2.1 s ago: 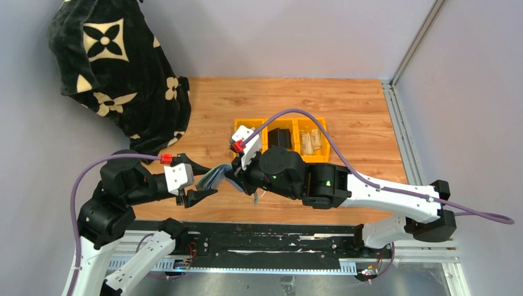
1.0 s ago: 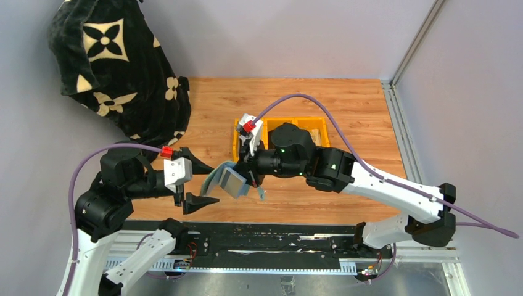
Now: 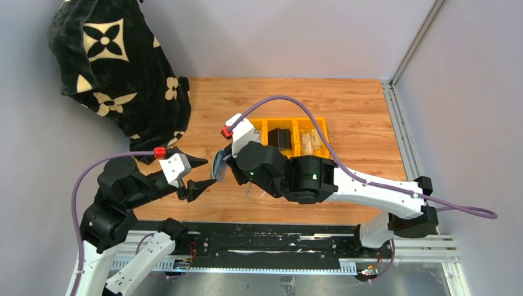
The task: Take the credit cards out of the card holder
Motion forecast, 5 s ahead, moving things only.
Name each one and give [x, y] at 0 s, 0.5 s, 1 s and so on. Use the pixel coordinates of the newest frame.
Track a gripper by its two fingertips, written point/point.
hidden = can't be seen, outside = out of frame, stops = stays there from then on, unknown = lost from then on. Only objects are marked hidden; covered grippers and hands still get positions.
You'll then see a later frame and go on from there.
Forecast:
green-blue card holder: [221, 166] [221, 168] [219, 169] [215, 170] [214, 172] [212, 170] [220, 175] [221, 182] [220, 187] [221, 194] [221, 197]
robot's left gripper: [208, 159]/[217, 178] [210, 164]/[219, 187] [216, 166]/[223, 191] [213, 159]/[223, 183] [216, 162]/[224, 186] [212, 160]/[221, 182] [207, 163]/[215, 186] [215, 172]/[219, 195] [214, 176]/[217, 200] [219, 184]/[218, 210] [220, 187]/[218, 212]
robot's right gripper: [228, 159]/[228, 159] [230, 160]/[230, 160] [227, 160]/[228, 160] [225, 161]/[225, 161] [224, 163]/[224, 163] [225, 163]/[225, 163] [230, 167]/[230, 167] [224, 176]/[224, 176] [222, 183]/[222, 182] [221, 192]/[221, 192] [223, 197]/[223, 197]

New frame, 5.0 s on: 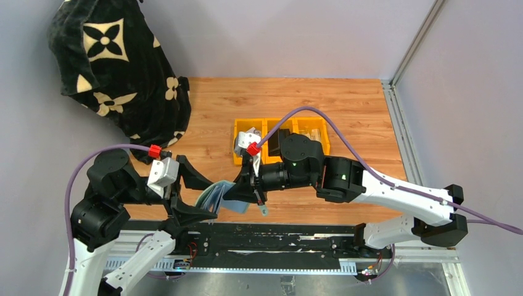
robot's left gripper: [220, 187]/[218, 212] [221, 188]/[219, 215] [220, 190]/[217, 218] [221, 190]/[218, 218] [221, 188]/[218, 216] [220, 186]/[218, 215] [221, 184]/[219, 213] [221, 183]/[220, 211] [213, 180]/[215, 203] [212, 185]/[213, 193] [214, 191]/[215, 191]
robot's right gripper: [223, 197]/[223, 197] [216, 201]/[216, 201] [215, 203]/[215, 203] [217, 202]/[217, 202] [220, 199]/[220, 199] [221, 198]/[221, 198] [219, 197]/[219, 197] [215, 196]/[215, 195] [225, 191]/[225, 191] [230, 192]/[230, 192] [233, 194]/[232, 189]

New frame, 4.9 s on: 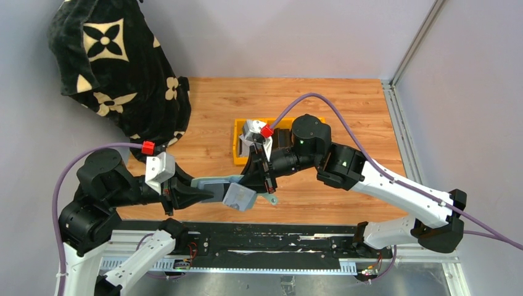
green-blue card holder: [228, 191] [228, 184] [230, 185] [230, 190] [235, 194] [236, 191] [236, 182] [236, 173] [235, 175] [234, 177] [232, 179]
black credit card: [212, 192] [212, 187] [215, 187] [217, 191] [222, 194] [225, 191] [227, 183] [230, 175] [229, 178] [227, 181] [227, 183]
silver VIP credit card: [239, 197] [238, 187] [237, 189] [241, 193] [248, 198] hidden hidden hidden hidden hidden [249, 178]
robot's left gripper: [214, 190]/[214, 192] [214, 187]/[214, 187] [215, 187]/[215, 187] [218, 182]/[220, 201] [225, 192]/[225, 198] [228, 196]/[227, 197] [228, 174]/[229, 176] [233, 177]/[233, 179] [233, 181]/[233, 182] [231, 185]/[231, 187] [231, 185]/[232, 189]
robot's right gripper: [231, 192]/[231, 192] [256, 180]/[259, 157] [235, 192]/[235, 168] [235, 188]/[235, 188] [242, 196]/[242, 196] [243, 193]/[244, 179] [243, 174]/[245, 164] [238, 184]/[239, 177] [243, 180]/[245, 174] [237, 179]/[237, 179] [230, 176]/[230, 176]

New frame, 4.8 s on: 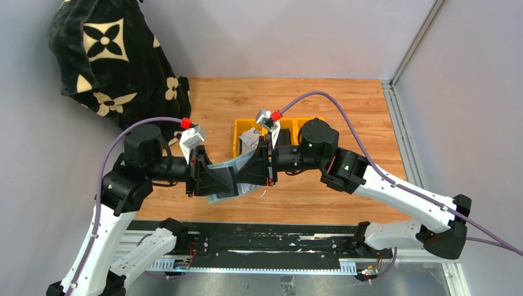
green-blue card holder: [233, 178] [232, 180] [231, 181] [231, 182] [231, 181] [232, 180] [231, 179] [227, 175] [225, 174] [226, 172] [227, 160]
black credit card: [226, 182] [228, 184] [230, 187] [230, 187] [231, 187] [236, 186] [245, 182] [268, 165] [284, 143] stops
silver VIP credit card: [249, 177] [249, 180] [249, 182] [251, 183] [250, 183] [253, 182] hidden hidden [238, 171] [239, 170] [241, 157]
robot's left gripper: [232, 185]/[232, 188] [231, 187]/[231, 190] [230, 190]/[230, 191] [230, 191]/[229, 192] [230, 190]/[229, 192] [230, 190]/[230, 191] [230, 189]/[230, 190] [225, 178]/[225, 179] [219, 180]/[220, 181] [220, 188]/[220, 189] [222, 181]/[222, 182]
robot's right gripper: [233, 178]/[233, 177] [231, 177]/[231, 177] [237, 180]/[237, 177] [241, 175]/[241, 174] [239, 176]/[239, 175] [247, 175]/[247, 175] [242, 177]/[242, 177] [278, 152]/[278, 152] [283, 138]/[283, 138] [275, 133]/[278, 133] [273, 122]/[283, 117]

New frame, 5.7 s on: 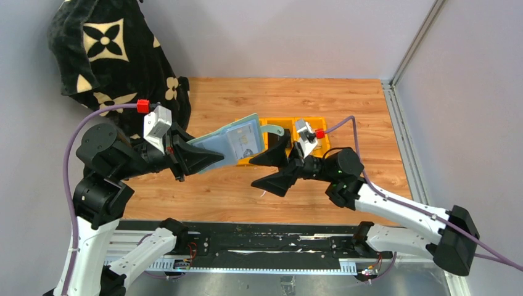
green-blue card holder: [228, 145] [229, 161] [230, 178] [231, 195] [233, 204] [235, 195] [237, 188] [240, 196] [242, 202] [243, 202] [243, 182]
silver VIP credit card: [243, 141] [240, 155] [237, 169] [234, 184] [234, 191] [234, 183] [234, 177] [232, 186] [230, 193] [229, 195] [235, 179]
robot's left gripper: [224, 153]/[224, 154] [223, 158]/[223, 159] [215, 148]/[224, 177] [225, 165]/[228, 191] [232, 192]/[231, 198] [231, 188]/[231, 188] [233, 176]/[233, 176] [236, 187]/[236, 192] [234, 201]/[233, 203] [234, 200]/[234, 200] [237, 172]/[237, 173]
robot's right gripper: [252, 181]/[249, 160] [242, 154]/[240, 143] [246, 150]/[246, 150] [241, 191]/[241, 191] [237, 200]/[237, 200] [241, 201]/[241, 190] [241, 180]/[240, 178] [236, 185]/[236, 185] [238, 195]/[238, 195] [245, 183]/[247, 173] [254, 178]/[256, 171]

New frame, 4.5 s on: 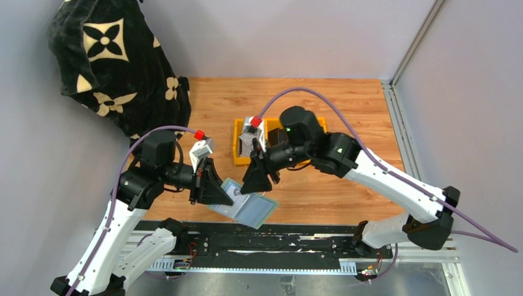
green-blue card holder: [243, 204] [243, 183] [244, 169] [244, 170] [244, 173] [246, 175] [245, 175] [244, 175] [242, 173] [237, 179] [231, 188]
silver VIP credit card: [229, 196] [234, 180] [238, 168] [238, 170] [238, 174] [238, 175] [240, 175] [244, 175] [250, 177] [266, 169] [286, 157]
robot's left gripper: [234, 201]/[234, 201] [237, 174]/[237, 174] [239, 169]/[239, 169] [239, 172]/[239, 172] [238, 173]/[238, 173] [239, 174]/[239, 175] [239, 173]/[239, 173] [239, 173]/[239, 174] [238, 173]/[238, 173] [232, 161]/[232, 161] [225, 171]/[225, 171]
robot's right gripper: [241, 190]/[243, 181] [257, 175]/[259, 169] [245, 178]/[247, 173] [247, 175]/[249, 171] [242, 170]/[242, 170] [245, 174]/[245, 173] [247, 174]/[247, 174] [251, 175]/[251, 175] [255, 177]/[255, 177] [273, 168]/[273, 168] [310, 137]/[310, 137]

